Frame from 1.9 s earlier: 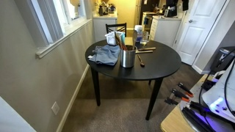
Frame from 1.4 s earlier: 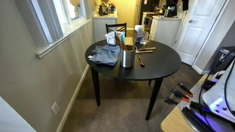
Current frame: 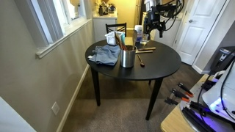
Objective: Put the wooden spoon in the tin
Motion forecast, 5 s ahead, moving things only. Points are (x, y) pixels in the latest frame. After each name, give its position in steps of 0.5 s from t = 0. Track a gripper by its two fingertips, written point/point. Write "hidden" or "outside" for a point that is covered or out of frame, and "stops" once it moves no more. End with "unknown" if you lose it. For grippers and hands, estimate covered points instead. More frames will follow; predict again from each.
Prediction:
gripper: (161, 38)/(150, 40) (160, 39)/(148, 41) (160, 39)/(148, 41) (153, 48)/(142, 48) (152, 52)/(141, 52) (152, 53)/(141, 53) (149, 56)/(139, 55) (147, 57)/(138, 55) (149, 59)/(140, 59) (151, 58)/(142, 57) (148, 59)/(139, 58)

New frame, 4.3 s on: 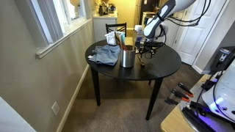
dark wooden spoon: (141, 61) (141, 61) (141, 61) (141, 61) (141, 60) (140, 59) (141, 56) (145, 49) (148, 44) (145, 43) (140, 41)
gripper: (151, 58)/(142, 58) (150, 58)/(141, 58) (146, 59)/(138, 58) (144, 61)/(136, 60) (141, 61)/(137, 61) (140, 60)/(139, 60) (141, 56)/(140, 56) (145, 49)/(144, 49) (149, 48)/(148, 48) (147, 47)/(145, 47) (139, 44)/(138, 44)

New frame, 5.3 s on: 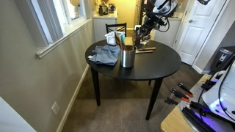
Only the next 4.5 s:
dark wooden spoon: (137, 41) (134, 41) (132, 41) (132, 41) (132, 42) (132, 43) (131, 49) (131, 51) stops
gripper: (137, 44)/(136, 43) (134, 44)/(133, 43) (132, 43)/(131, 42) (131, 42)/(130, 42) (131, 43)/(130, 42) (131, 43)/(130, 42) (133, 45)/(130, 41) (135, 46)/(130, 38) stops

